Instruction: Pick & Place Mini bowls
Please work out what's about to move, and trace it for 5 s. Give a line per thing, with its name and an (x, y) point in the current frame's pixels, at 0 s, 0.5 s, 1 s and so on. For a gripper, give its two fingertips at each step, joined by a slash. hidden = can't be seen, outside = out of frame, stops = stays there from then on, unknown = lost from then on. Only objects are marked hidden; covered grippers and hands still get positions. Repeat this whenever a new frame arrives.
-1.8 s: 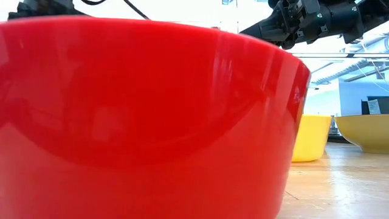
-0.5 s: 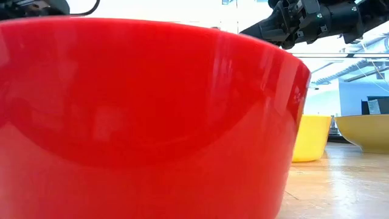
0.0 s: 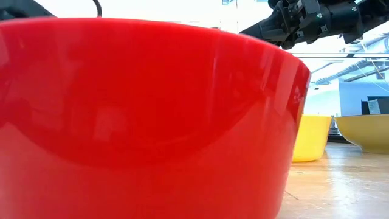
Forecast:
robot's left gripper: (23, 93)/(41, 91) (49, 103)/(63, 101) (50, 103)/(56, 102) (52, 102)/(53, 102) (104, 80)/(104, 80) (156, 22)/(156, 22) (159, 8)/(159, 8) (132, 43)/(132, 43) (114, 58)/(115, 58) (118, 68)/(119, 68) (121, 69)/(122, 69)

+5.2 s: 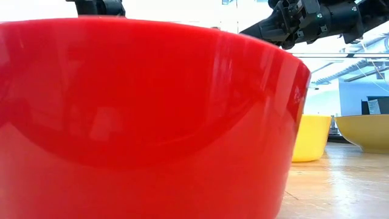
robot's left gripper: (122, 69)/(122, 69) (121, 69)/(123, 69) (130, 67)/(136, 67) (137, 63)/(142, 62) (156, 45)/(159, 38) (155, 25)/(154, 15) (147, 10)/outside (147, 28)/(147, 20) (113, 61)/(96, 52) (114, 101)/(95, 100) (107, 111)/(106, 111)
robot's right gripper: (244, 32)/(242, 40) (244, 32)/(242, 40) (244, 32)/(242, 40) (244, 32)/(242, 40) (244, 32)/(242, 40) outside/(240, 8) outside/(240, 9) (235, 18)/(237, 28) (246, 4)/(248, 11) outside/(251, 5) outside/(250, 5)

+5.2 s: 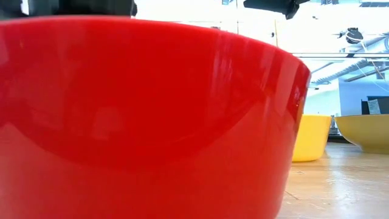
robot's left gripper: (110, 93)/(109, 93) (167, 25)/(167, 25) (172, 49)/(172, 49) (169, 60)/(169, 60) (171, 69)/(171, 69) (167, 69)/(169, 69) (171, 55)/(175, 53) (181, 28)/(183, 19) (181, 6)/outside outside outside
robot's right gripper: outside/(250, 4) outside/(250, 5) (251, 13)/(253, 21) (247, 23)/(250, 30) (247, 23)/(250, 30) (247, 23)/(250, 30) (247, 25)/(250, 32) (251, 31)/(255, 35) (282, 79)/(288, 79) (289, 102)/(297, 99) (288, 118)/(295, 114)

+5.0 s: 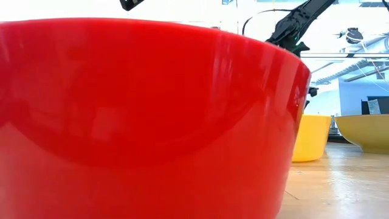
robot's left gripper: outside outside outside outside outside outside outside outside outside (161, 9)/outside (174, 59)/(166, 56)
robot's right gripper: (288, 118)/(295, 114) (290, 124)/(291, 123) (249, 114)/(249, 114) (215, 88)/(215, 88) (184, 90)/(184, 90) (181, 99)/(182, 99) (182, 98)/(183, 98) (192, 106)/(192, 106) (187, 99)/(190, 100) (204, 22)/(205, 33) outside

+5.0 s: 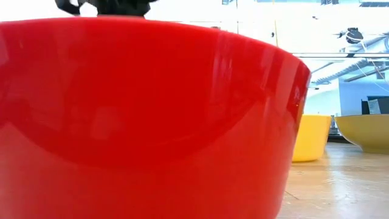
robot's left gripper: (174, 59)/(166, 56) (187, 104)/(182, 104) (188, 112)/(187, 112) (182, 57)/(181, 57) (154, 34)/(154, 34) (137, 54)/(137, 54) (136, 61)/(136, 61) (137, 62)/(138, 62) (139, 61)/(140, 60) (154, 42)/(155, 38) (164, 16)/(163, 10)
robot's right gripper: outside outside outside outside outside outside outside outside outside (275, 55)/(273, 60) (275, 102)/(278, 101)

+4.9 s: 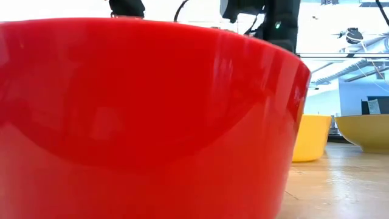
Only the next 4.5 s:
small yellow bowl: hidden hidden (314, 117) (324, 126) (334, 135) hidden hidden hidden hidden hidden
robot's left gripper: (164, 20)/(164, 14) (160, 7)/outside outside stops
robot's right gripper: (275, 96)/(278, 96) (269, 110)/(275, 108) (280, 131)/(287, 128) (270, 100)/(277, 101) (305, 93)/(314, 91) (316, 131)/(326, 128) (303, 131)/(306, 131) (243, 102)/(243, 102) (203, 92)/(203, 92) (194, 111)/(194, 111)

